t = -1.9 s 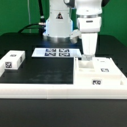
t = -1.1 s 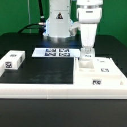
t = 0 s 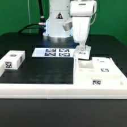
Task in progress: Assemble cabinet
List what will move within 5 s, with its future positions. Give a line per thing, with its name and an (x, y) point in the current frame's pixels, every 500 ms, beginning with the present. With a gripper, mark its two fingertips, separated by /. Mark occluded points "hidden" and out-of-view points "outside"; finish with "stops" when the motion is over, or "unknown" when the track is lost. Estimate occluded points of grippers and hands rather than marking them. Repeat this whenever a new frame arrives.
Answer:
white cabinet door: (82, 52) (84, 54) (85, 55) (85, 55) (85, 56) (84, 57) (85, 59) (86, 60) (87, 63) (88, 66) (89, 66)
gripper: (82, 49)/(82, 49) (84, 51)/(84, 50) (85, 52)/(85, 51) (84, 52)/(84, 52) (84, 53)/(84, 52) (83, 53)/(83, 53) (84, 56)/(84, 55) (85, 57)/(84, 56) (85, 59)/(85, 58) (87, 64)/(87, 63) (87, 65)/(87, 63)

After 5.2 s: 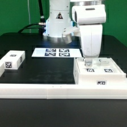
gripper: (88, 66)/(86, 61) (88, 65)/(86, 57) (85, 54)/(86, 48) (82, 54)/(90, 49) (76, 54)/(96, 50) (76, 54)/(100, 51) (85, 55)/(111, 52) (85, 55)/(111, 53) (83, 58)/(107, 56) (82, 59)/(107, 58) (84, 67)/(107, 66)

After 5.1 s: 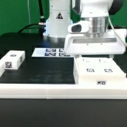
white cabinet door: (89, 66) (89, 66) (89, 66) (89, 66) (89, 66) (89, 66) (86, 64) (86, 64) (87, 62) (88, 60) (88, 57)
white cabinet body: (99, 72) (99, 72) (99, 72) (99, 72) (99, 72) (99, 72) (96, 71) (96, 70) (97, 68) (98, 65) (98, 62)
gripper: (82, 67)/(106, 67) (81, 68)/(105, 67) (76, 68)/(99, 68) (78, 69)/(102, 69) (77, 70)/(101, 69) (82, 70)/(98, 69) (90, 70)/(90, 70) (90, 69)/(90, 69) (93, 54)/(93, 54) (92, 55)/(92, 55) (93, 47)/(93, 47)

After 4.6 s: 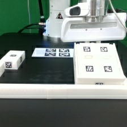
white cabinet door: (88, 59) (88, 57) (89, 57) (91, 58) (90, 58) (88, 58) (87, 57) (86, 57) (85, 58) (86, 62) (85, 63)
white cabinet body: (98, 65) (98, 61) (98, 61) (100, 61) (98, 61) (97, 60) (96, 60) (96, 59) (96, 59) (97, 62) (97, 62)
gripper: (92, 55)/(92, 55) (94, 45)/(94, 45) (94, 45)/(94, 45) (95, 43)/(95, 43) (96, 42)/(96, 42) (93, 40)/(93, 40) (93, 39)/(93, 39) (92, 36)/(92, 36) (93, 35)/(94, 35) (93, 32)/(94, 32) (93, 32)/(93, 32)

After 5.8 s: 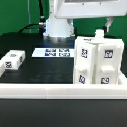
white cabinet top block: (12, 60) (12, 60) (12, 60) (12, 60) (12, 60) (12, 60) (12, 60) (12, 60) (12, 60) (12, 60) (12, 56)
gripper: (77, 34)/(102, 33) (69, 38)/(95, 38) (65, 39)/(91, 38) (43, 42)/(67, 42) (24, 43)/(48, 44) (7, 45)/(30, 45) outside/(22, 48) outside/(22, 52) outside/(22, 58) (2, 58)/(19, 59) (3, 58)/(18, 59)

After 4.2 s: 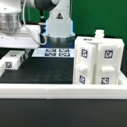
white cabinet top block: (12, 60) (12, 60) (12, 54) (26, 34) (37, 30) (48, 26) (65, 21) (80, 19) (90, 21) (96, 23) (97, 26)
gripper: outside/(22, 59) (3, 58)/(18, 59) (4, 54)/(19, 55) (16, 34)/(33, 34) (38, 20)/(57, 20) (43, 21)/(62, 21) (54, 18)/(74, 18) (77, 14)/(99, 14) (79, 15)/(102, 16) (86, 20)/(109, 22) (86, 23)/(109, 24)

